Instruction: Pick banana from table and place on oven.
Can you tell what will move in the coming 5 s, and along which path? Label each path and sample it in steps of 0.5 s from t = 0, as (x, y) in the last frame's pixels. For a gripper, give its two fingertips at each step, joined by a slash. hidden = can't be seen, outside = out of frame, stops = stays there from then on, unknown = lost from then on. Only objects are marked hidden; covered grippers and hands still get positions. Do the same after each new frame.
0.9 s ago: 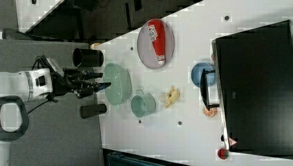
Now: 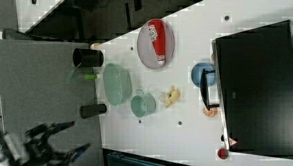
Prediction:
yellow plush peeled banana: (170, 97) (170, 97) (170, 97) (170, 97) (169, 97) (168, 94) (159, 90) (134, 86) (110, 85) (114, 85) (169, 89)
black two-finger robot gripper: (90, 144)/(75, 123) (142, 117)/(132, 101) (157, 108)/(145, 94) (168, 109)/(157, 96) (176, 113)/(165, 101) (171, 104)/(165, 99) (163, 99)/(157, 94) (138, 97)/(131, 92) (114, 98)/(105, 92) (117, 99)/(108, 92) (170, 101)/(160, 94)

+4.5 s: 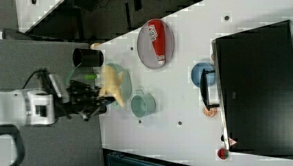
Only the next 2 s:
yellow plush peeled banana: (112, 84) (167, 89) (221, 93) (270, 96) (274, 92)
black two-finger robot gripper: (115, 99)/(106, 92) (168, 101)/(158, 94) (221, 103)/(210, 96) (261, 105)/(249, 97) (209, 107)/(190, 91)

